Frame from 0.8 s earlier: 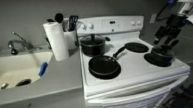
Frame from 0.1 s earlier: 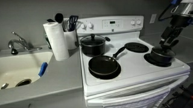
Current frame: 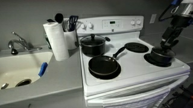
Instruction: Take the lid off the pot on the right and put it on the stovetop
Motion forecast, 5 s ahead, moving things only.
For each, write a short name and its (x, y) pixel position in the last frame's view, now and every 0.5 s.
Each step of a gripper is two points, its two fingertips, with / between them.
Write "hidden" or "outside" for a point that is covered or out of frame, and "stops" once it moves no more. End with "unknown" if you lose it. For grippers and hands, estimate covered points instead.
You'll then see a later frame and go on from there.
small glass lid with black knob: (163, 51) (163, 51) (163, 51) (163, 51) (163, 51) (163, 51) (163, 51) (164, 51) (166, 49) (169, 48) (161, 46)
gripper: (169, 43)/(162, 45) (170, 42)/(166, 45) (170, 42)/(168, 45) (168, 41)/(167, 45) (165, 44)/(163, 48) (165, 45)/(164, 49) (166, 47)/(165, 52) (165, 49)/(165, 51) (166, 49)/(166, 51) (169, 44)/(169, 47) (162, 41)/(162, 43)

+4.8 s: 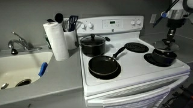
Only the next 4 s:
small glass lid with black knob: (166, 46) (152, 46) (137, 47) (133, 52) (136, 60) stops
gripper: (167, 42)/(167, 45) (153, 39)/(152, 41) (138, 43)/(137, 44) (135, 50)/(134, 52) (138, 57)/(137, 59) (138, 57)/(137, 59) (137, 57)/(136, 60) (137, 58)/(136, 60) (137, 53)/(135, 57)

